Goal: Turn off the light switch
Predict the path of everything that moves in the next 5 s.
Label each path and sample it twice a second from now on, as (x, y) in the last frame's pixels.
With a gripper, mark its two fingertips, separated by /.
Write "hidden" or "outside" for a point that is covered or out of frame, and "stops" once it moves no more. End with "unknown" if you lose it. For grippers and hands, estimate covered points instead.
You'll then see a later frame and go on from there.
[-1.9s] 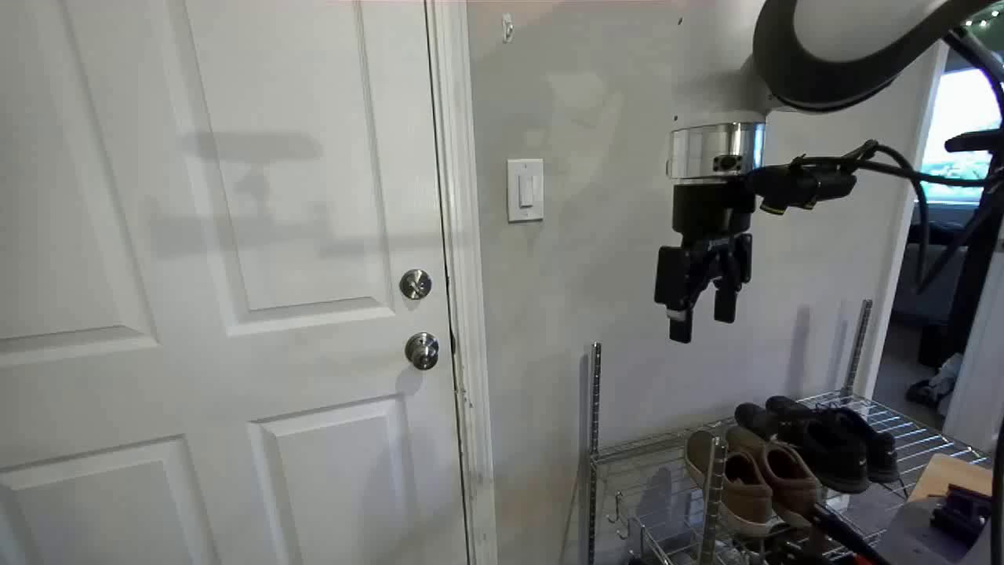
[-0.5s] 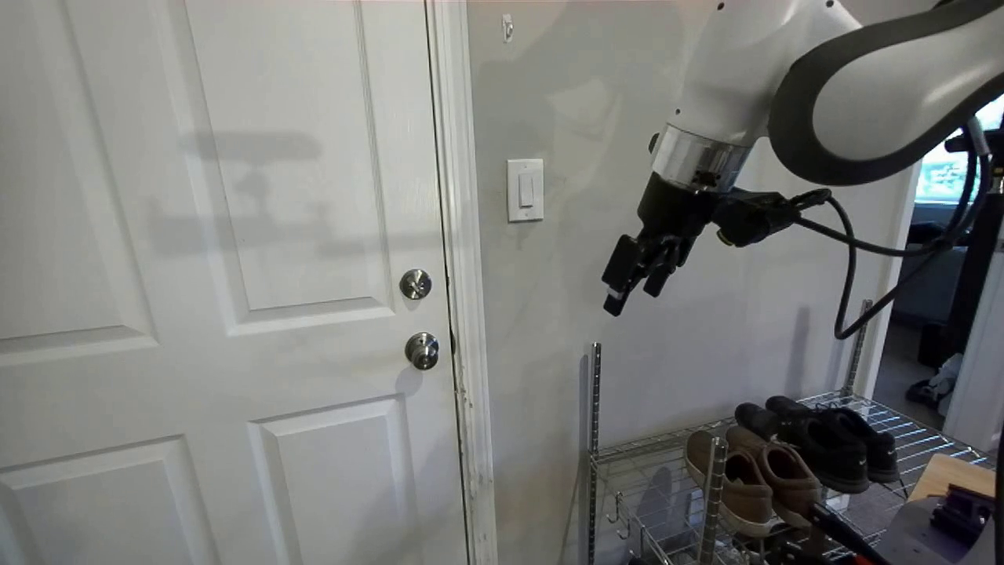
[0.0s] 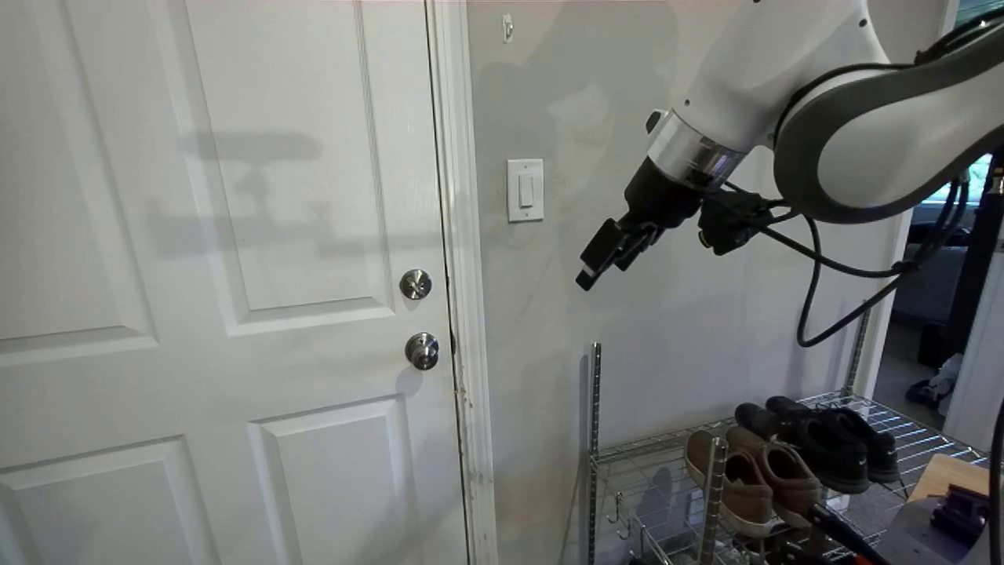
gripper: (618, 266)/(583, 283) (602, 238)/(563, 247) (598, 228)/(555, 232) (592, 217)/(548, 219) (587, 227)/(542, 231) (591, 227)/(547, 230) (618, 214)/(573, 215) (632, 226)/(586, 233) (628, 230)/(582, 239) (618, 231)/(571, 240) (611, 224)/(565, 232)

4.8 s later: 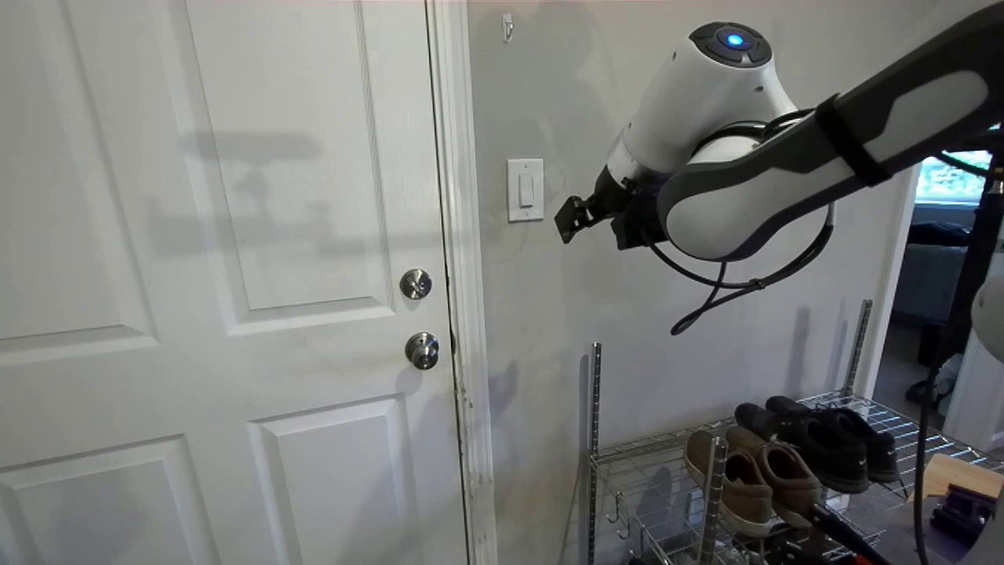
gripper: (613, 229)/(567, 238) (607, 218)/(562, 226) (595, 209)/(551, 218) (588, 199)/(545, 207) (579, 192)/(537, 201) stops

